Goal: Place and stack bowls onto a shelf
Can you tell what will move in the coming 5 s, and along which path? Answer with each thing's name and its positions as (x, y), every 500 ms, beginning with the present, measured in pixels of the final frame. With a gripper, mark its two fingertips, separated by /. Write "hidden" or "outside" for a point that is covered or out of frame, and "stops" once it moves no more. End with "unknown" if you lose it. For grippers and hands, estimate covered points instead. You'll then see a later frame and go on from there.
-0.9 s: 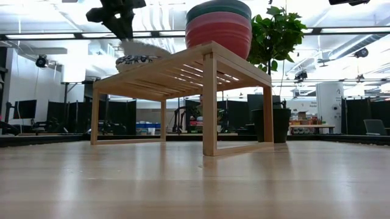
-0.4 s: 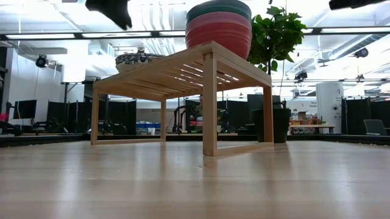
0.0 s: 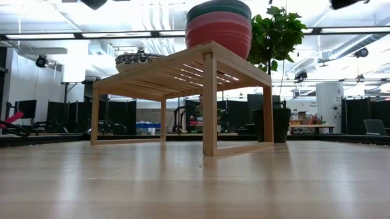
robot's left gripper: outside (107, 14)/(106, 12) (98, 39)/(98, 39) (89, 57)/(89, 57) (102, 74)/(102, 74) (104, 72)/(104, 72) (104, 73)/(104, 73) (104, 76)/(104, 76) (104, 79)/(104, 79) stops
robot's right gripper: outside (301, 1)/(301, 1) outside (332, 6)/(332, 6) (337, 12)/(336, 12) (325, 51)/(325, 51) (324, 69)/(324, 69) (324, 71)/(324, 71) (336, 46)/(336, 46) (366, 35)/(366, 35) (366, 36)/(366, 36)

